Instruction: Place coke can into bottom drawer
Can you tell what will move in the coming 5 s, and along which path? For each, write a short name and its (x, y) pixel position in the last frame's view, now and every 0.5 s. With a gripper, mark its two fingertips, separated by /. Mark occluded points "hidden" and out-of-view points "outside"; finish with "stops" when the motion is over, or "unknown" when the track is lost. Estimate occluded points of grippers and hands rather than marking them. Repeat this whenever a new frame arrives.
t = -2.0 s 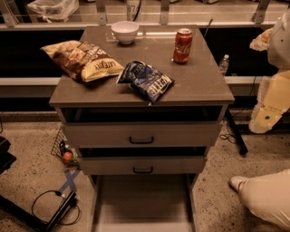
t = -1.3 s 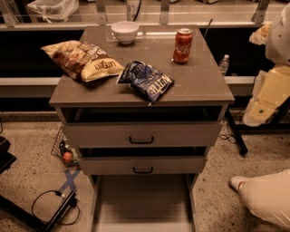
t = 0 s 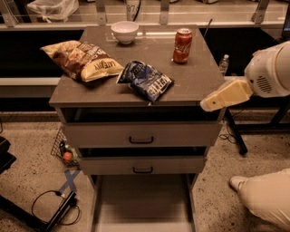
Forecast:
robot gripper with yellow fingers: (203, 106)/(254, 54) (187, 94)/(241, 50) (172, 84)/(227, 40) (169, 78)/(224, 39) (163, 61)/(217, 39) (166, 49)/(219, 32) (170, 42)/(221, 29) (169, 41)/(218, 30) (169, 39)/(210, 30) (170, 37)/(200, 31) (171, 34)/(190, 31)

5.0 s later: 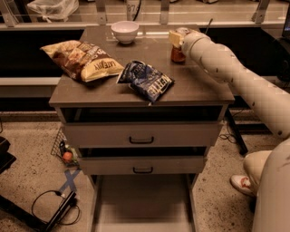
red coke can: (180, 45) (180, 40) (186, 34) (195, 43) (207, 72) (213, 105) (204, 129) (200, 135) (188, 154) (170, 171) (155, 179)
robot gripper with yellow fingers: (171, 34)/(190, 31) (169, 29)/(190, 25) (173, 24)/(197, 17) (180, 35)/(205, 22) (190, 66)/(214, 48) (197, 99)/(219, 82) (191, 124)/(210, 109) (187, 130)/(204, 115) (174, 149)/(186, 134) (157, 169)/(167, 154) (142, 183)/(152, 167)

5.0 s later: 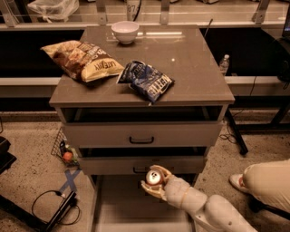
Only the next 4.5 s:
red coke can: (155, 179) (147, 185) (139, 189) (128, 196) (117, 204) (115, 205) (115, 203) stops
robot gripper with yellow fingers: (142, 183)/(152, 167) (135, 188)/(144, 173) (128, 193)/(136, 178) (118, 201)/(125, 186) (109, 211)/(116, 195) (107, 212)/(113, 196) (107, 211)/(113, 195) (107, 211)/(113, 195) (106, 216)/(116, 192) (105, 222)/(120, 187)

